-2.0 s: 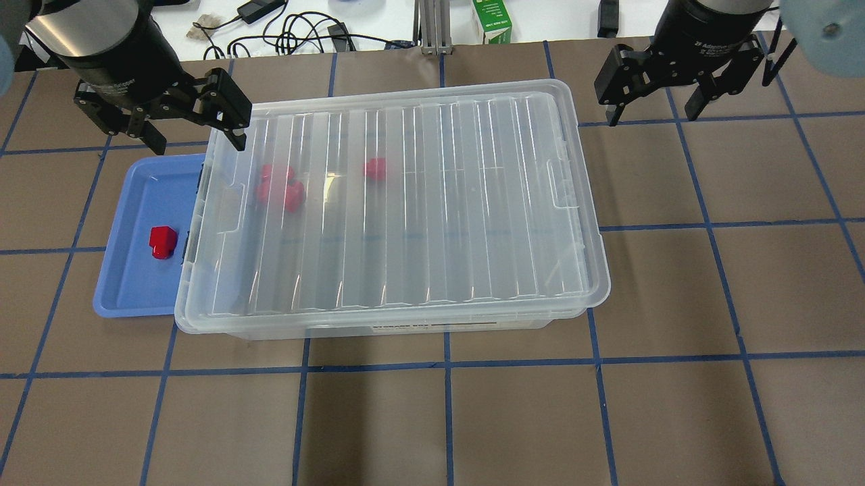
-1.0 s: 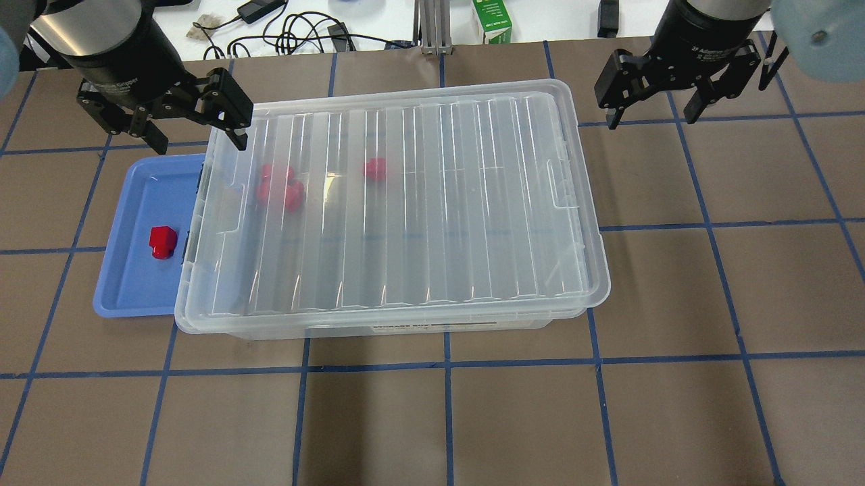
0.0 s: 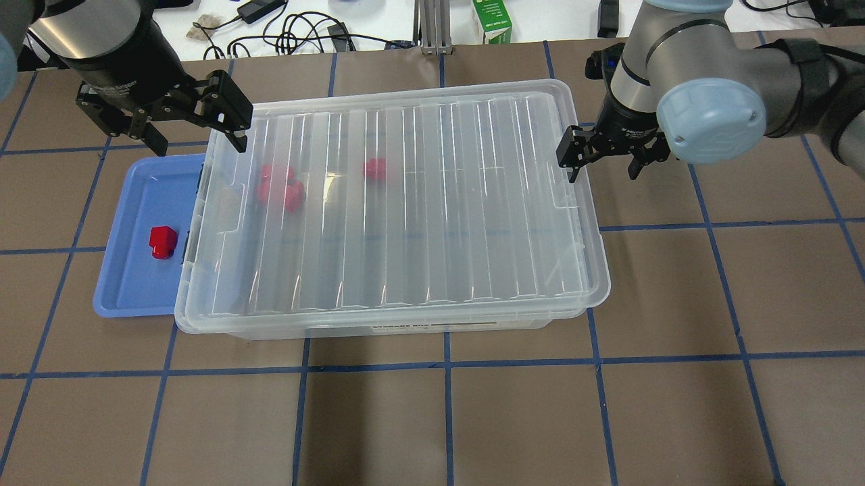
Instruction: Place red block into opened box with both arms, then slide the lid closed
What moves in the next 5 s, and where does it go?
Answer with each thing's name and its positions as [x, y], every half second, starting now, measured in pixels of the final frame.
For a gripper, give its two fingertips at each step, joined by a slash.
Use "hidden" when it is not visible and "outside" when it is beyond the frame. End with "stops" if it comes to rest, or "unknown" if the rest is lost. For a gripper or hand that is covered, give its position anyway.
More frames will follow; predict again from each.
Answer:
clear plastic lid: [393, 204] [406, 201] [447, 200] [490, 197] [528, 195] [539, 194] stops
red block: [162, 242] [162, 242] [162, 242] [162, 242] [162, 242] [162, 242] [161, 241] [146, 225] [138, 206] [190, 222] [242, 239]
robot's left gripper: [169, 150]/[241, 146] [152, 145]/[223, 144] [70, 163]/[133, 157] [70, 206]/[120, 202] [103, 235]/[147, 232] [127, 242]/[169, 239] [147, 240]/[181, 239] [151, 227]/[167, 226] [122, 179]/[141, 178] [212, 185]/[233, 183] [256, 227]/[276, 226]
robot's right gripper: [573, 176]/[629, 174] [585, 172]/[641, 170] [645, 164]/[703, 162] [699, 160]/[760, 159] [718, 157]/[782, 157] [689, 113]/[755, 112] [596, 106]/[670, 102] [561, 145]/[635, 143] [574, 143]/[648, 138] [579, 136]/[654, 131] [579, 138]/[654, 133]

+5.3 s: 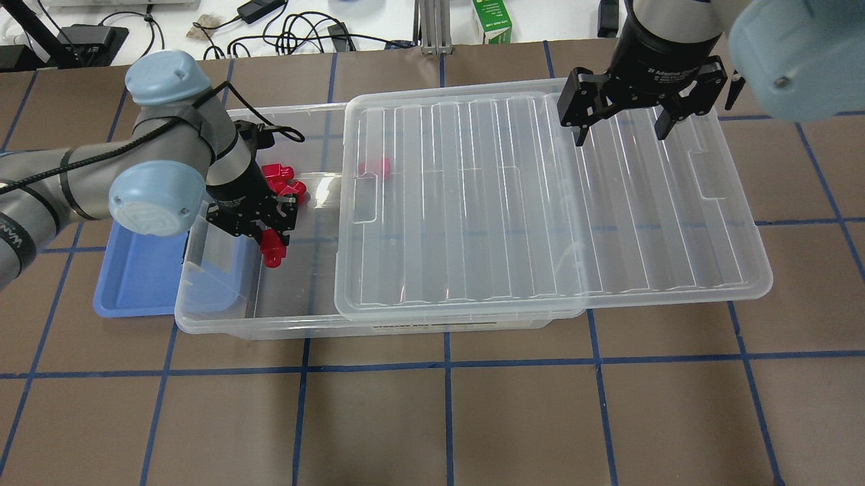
clear plastic lid: [539, 194] [539, 194] [539, 194] [539, 194] [539, 194] [539, 194] [539, 194] [518, 196] [468, 199] [418, 202] [400, 203]
red block: [272, 248] [279, 263] [279, 272] stops
robot's left gripper: [267, 245]/[286, 242] [274, 259]/[292, 256] [274, 270]/[292, 268] [258, 252]/[297, 248] [232, 202]/[289, 198] [220, 173]/[287, 172] [208, 165]/[278, 163] stops
robot's right gripper: [580, 138]/[655, 133] [581, 134]/[656, 129] [604, 131]/[680, 127] [683, 124]/[763, 119] [757, 149]/[832, 138] [785, 202]/[854, 199] [774, 210]/[840, 208] [744, 202]/[806, 203] [683, 196]/[744, 199] [622, 193]/[683, 197] [601, 174]/[663, 176]

